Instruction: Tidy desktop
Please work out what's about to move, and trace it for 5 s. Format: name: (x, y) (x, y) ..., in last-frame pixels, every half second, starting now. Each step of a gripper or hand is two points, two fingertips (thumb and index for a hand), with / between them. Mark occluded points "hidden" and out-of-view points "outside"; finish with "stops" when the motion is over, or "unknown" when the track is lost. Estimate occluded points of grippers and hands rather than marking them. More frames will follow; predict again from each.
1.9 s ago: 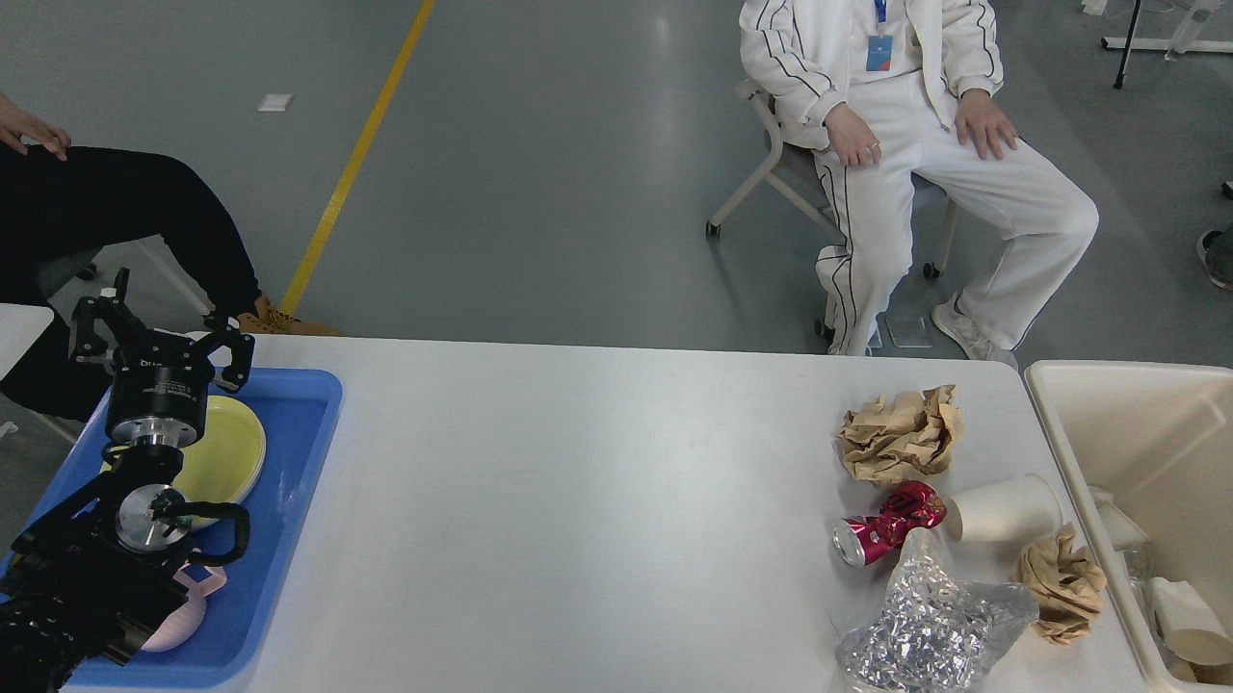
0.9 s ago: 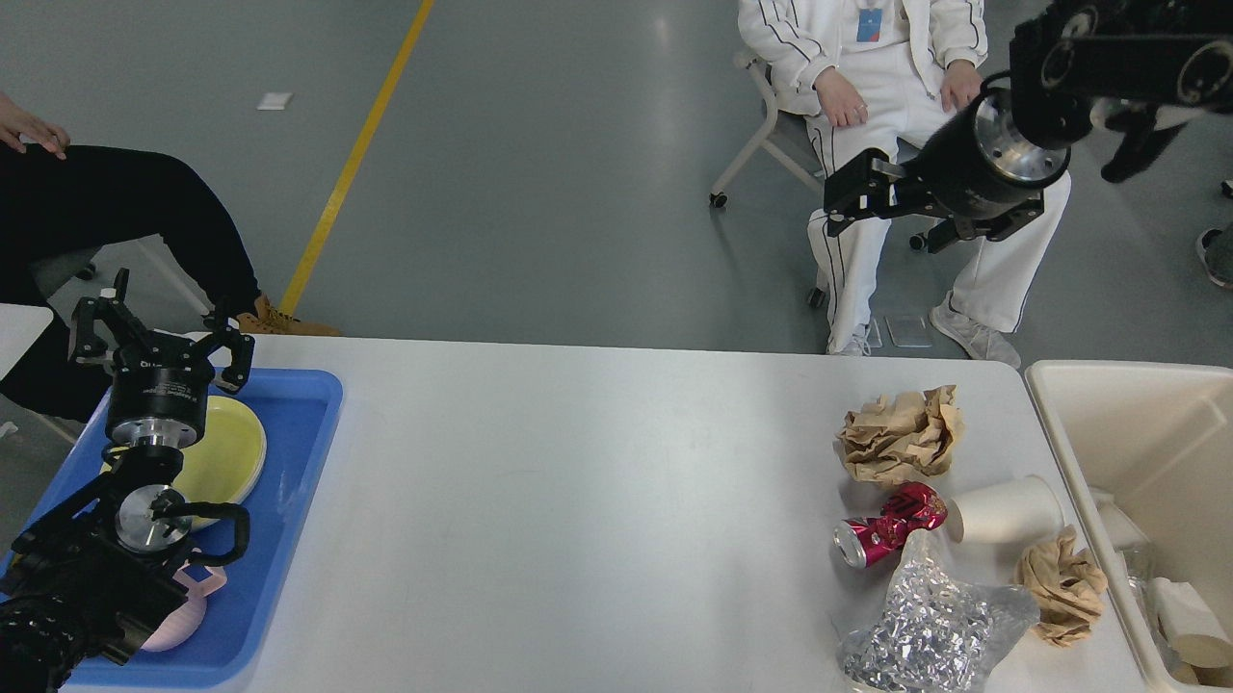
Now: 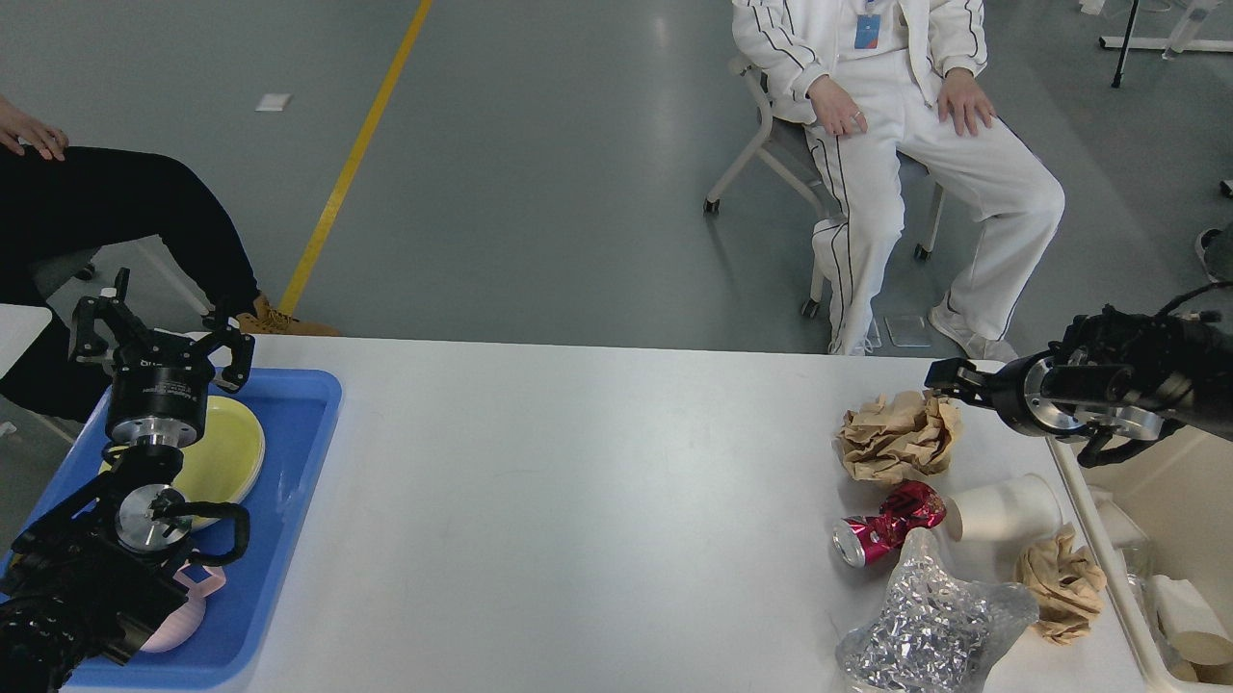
large crumpled brown paper: (900, 435) (905, 437) (906, 436) (905, 426) (904, 401) (928, 327) (1083, 302) (1215, 391) hidden hidden hidden
hand of person in white on the left: (861, 116)/(859, 135) (861, 144)/(857, 163) (867, 158)/(863, 178) (870, 169)/(866, 189) stops
hand of person in white on the right: (940, 119)/(959, 135) (944, 144)/(961, 163) (951, 157)/(968, 175) (956, 165)/(975, 184) stops
robot's right gripper: (939, 388)/(1013, 418) (949, 393)/(1008, 430) (941, 386)/(995, 427) (938, 386)/(989, 426) (947, 424)/(947, 424) (979, 336)/(979, 336) (1079, 162)/(1079, 162) outside outside outside outside

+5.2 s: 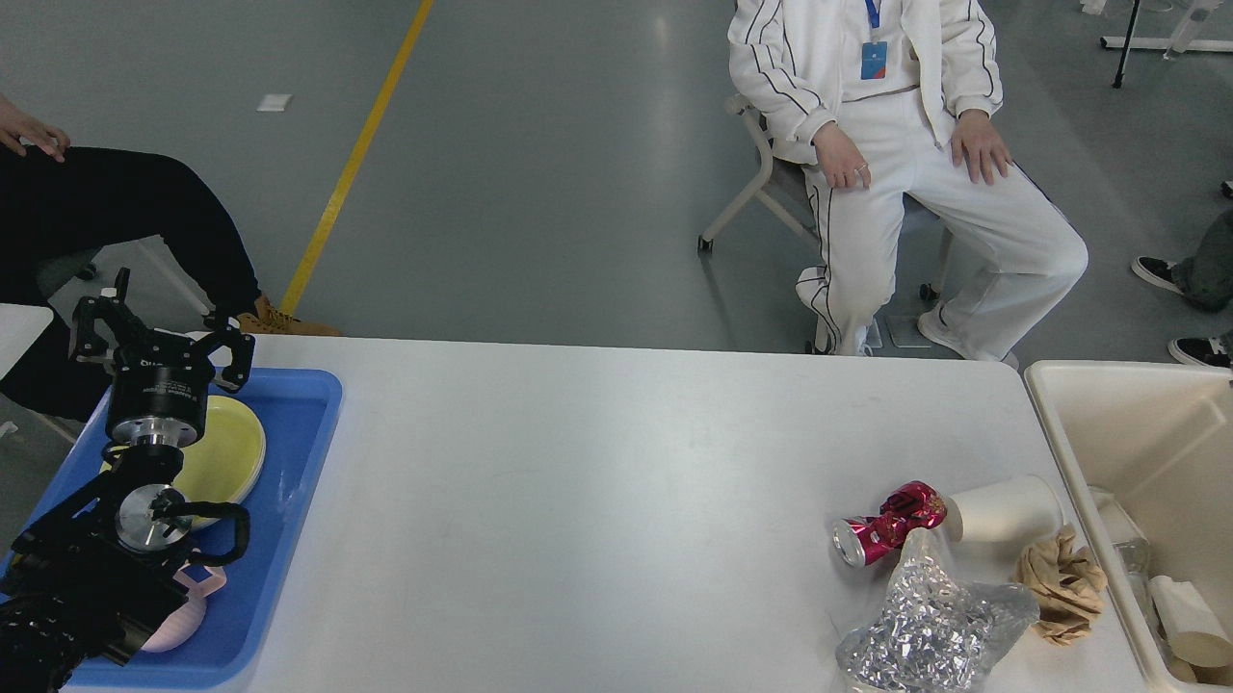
robot's right gripper: outside outside outside outside outside (1227, 376)/outside (1024, 257)/(1075, 316) (835, 310)/(918, 322) (848, 468)/(951, 454) (855, 575)/(946, 579) (862, 615)/(951, 627)

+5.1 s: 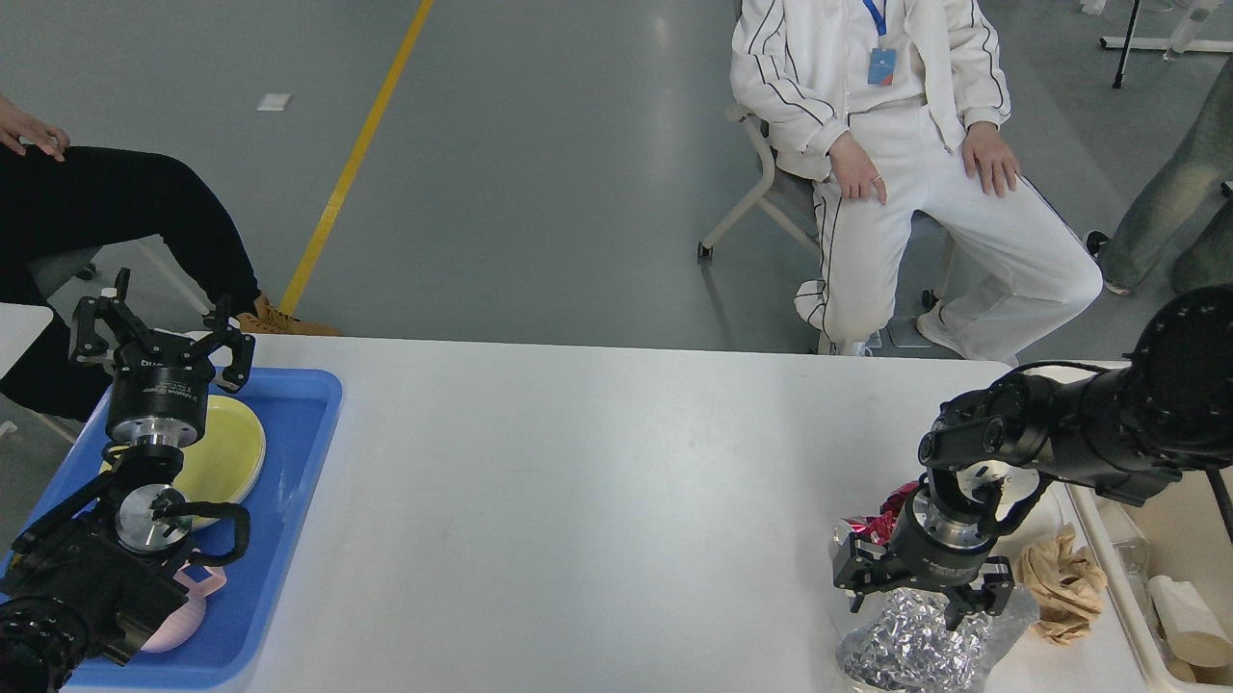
silver foil bag: (931, 624) (931, 632) (959, 633) (1000, 604) (1042, 447) (1126, 318) (1176, 423) (1118, 517) stops
small brown paper ball: (1060, 583) (1060, 583) (1067, 571) (1073, 557) stops
robot's right gripper: (858, 611)/(946, 625) (886, 610)/(914, 617) (909, 614)/(909, 614) (939, 590)/(939, 590) (967, 391)/(967, 391) (1084, 179)/(1084, 179) outside (1181, 313)/outside (904, 223)/(1003, 241) (891, 349)/(982, 382) (880, 472)/(951, 522)

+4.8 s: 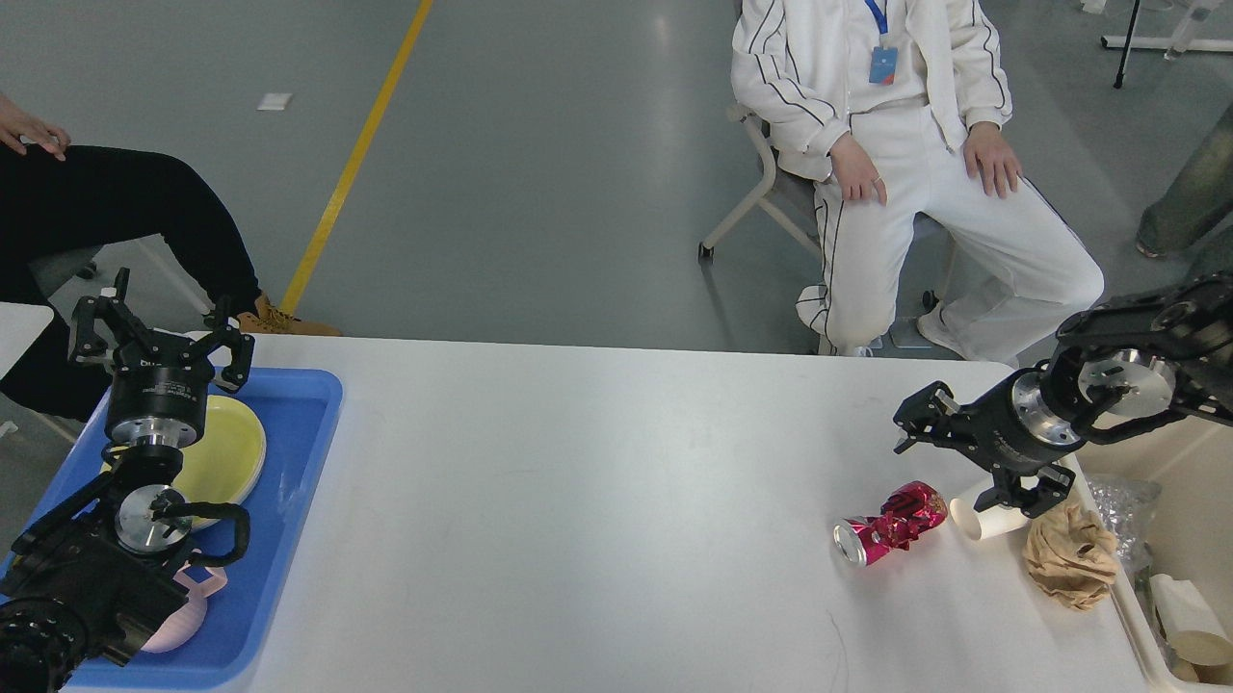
crushed red can: (888, 524) (888, 524) (890, 537) (865, 520) (926, 382) (1033, 262) (1191, 416) hidden hidden hidden hidden
hand of person in white on the left: (882, 183)/(879, 202) (882, 183)/(879, 202) (882, 183)/(879, 202) (882, 183)/(879, 202) (883, 183)/(879, 202) (884, 183)/(880, 202) (877, 181)/(873, 200) (879, 180)/(875, 199) (877, 171)/(873, 190) (861, 140)/(857, 160) (837, 123)/(832, 141)
robot's right gripper: (899, 451)/(973, 502) (865, 495)/(933, 541) (890, 532)/(914, 549) (872, 531)/(873, 531) (905, 328)/(908, 330) (1018, 227)/(1025, 233) (1212, 409)/outside (1217, 436)/outside (1005, 227)/(1090, 263) (831, 235)/(931, 257) (957, 391)/(1046, 428)

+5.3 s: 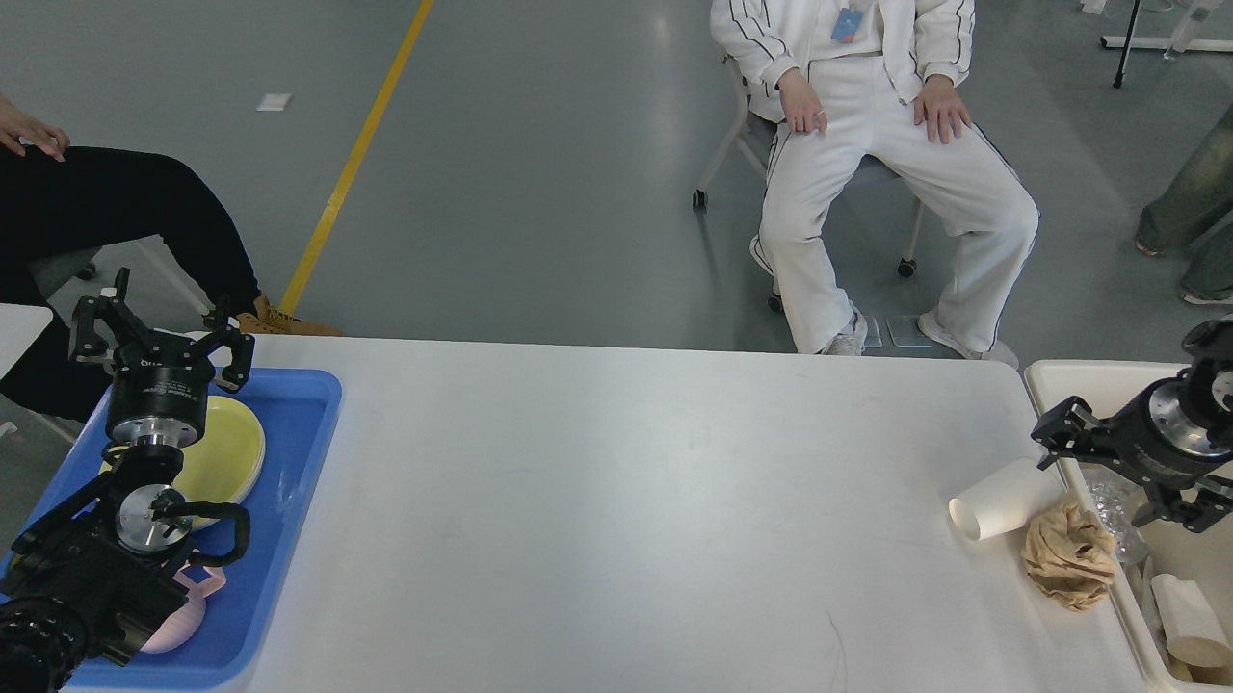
small brown paper ball: (1069, 554) (1068, 557) (1086, 557) (1111, 555) (1138, 551) (1074, 367) (965, 253) (1120, 338) hidden hidden hidden
hand of person in white on the left: (825, 114)/(819, 131) (825, 113)/(819, 132) (837, 118)/(832, 137) (851, 125)/(846, 144) (865, 131)/(861, 150) (873, 144)/(869, 164) (882, 154)/(878, 173) (880, 150)/(876, 169) (874, 141)/(870, 160) (869, 132)/(866, 151) (876, 100)/(881, 122)
hand of person in white on the right: (917, 123)/(932, 141) (916, 123)/(931, 139) (925, 126)/(941, 142) (935, 129)/(952, 146) (946, 133)/(963, 150) (954, 145)/(970, 164) (963, 151)/(980, 169) (961, 149)/(978, 168) (954, 141)/(971, 159) (946, 125)/(963, 141) (904, 87)/(910, 106)
robot's right gripper: (1032, 461)/(1120, 509) (1070, 525)/(1155, 580) (1088, 562)/(1137, 598) (1098, 610)/(1098, 610) (1164, 568)/(1164, 568) (1147, 396)/(1147, 396) (953, 261)/(953, 261) (1122, 303)/(1122, 303) (1222, 432)/outside (1141, 297)/(1222, 348) (878, 214)/(977, 225)

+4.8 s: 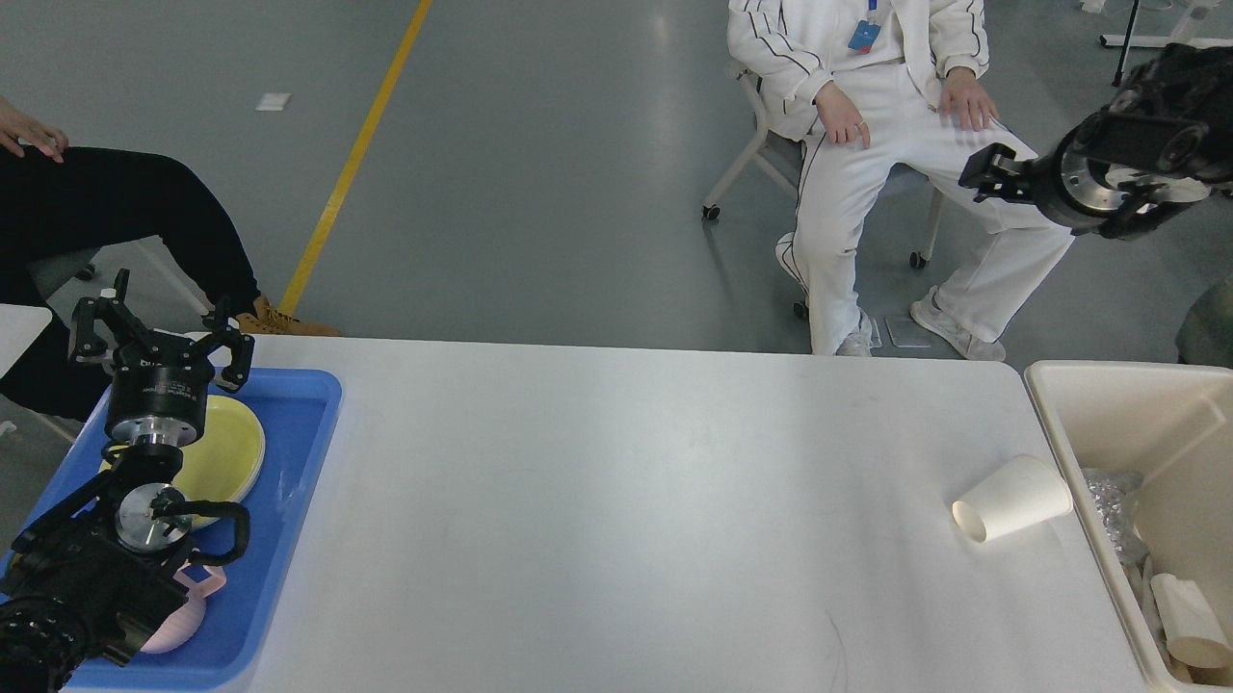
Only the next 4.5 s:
white paper cup: (1011, 500) (1011, 500) (1011, 500) (1011, 500) (1011, 501) (1005, 501) (995, 466) (1042, 313) (1159, 282) (1178, 470)
hand of person in white on the left: (867, 127)/(863, 146) (888, 66)/(903, 91) (896, 86)/(911, 111) (904, 92)/(922, 111) (916, 100)/(939, 111) (920, 114)/(940, 128) (914, 106)/(918, 127) (907, 87)/(918, 106) (904, 73)/(917, 91) (894, 62)/(905, 80)
hand of person in white on the right: (942, 116)/(959, 131) (856, 51)/(849, 75) (852, 63)/(848, 96) (857, 74)/(852, 103) (871, 88)/(865, 113) (888, 96)/(889, 123) (916, 91)/(911, 110) (919, 85)/(913, 102) (918, 81)/(912, 99) (907, 72)/(902, 90)
robot's right gripper: (998, 195)/(1088, 226) (787, 318)/(889, 322) (940, 388)/(1016, 427) (998, 450)/(1066, 500) (984, 466)/(1051, 517) (992, 487)/(1011, 504) (993, 467)/(1003, 477) (994, 259)/(1005, 272) (1194, 223)/(1208, 245) outside

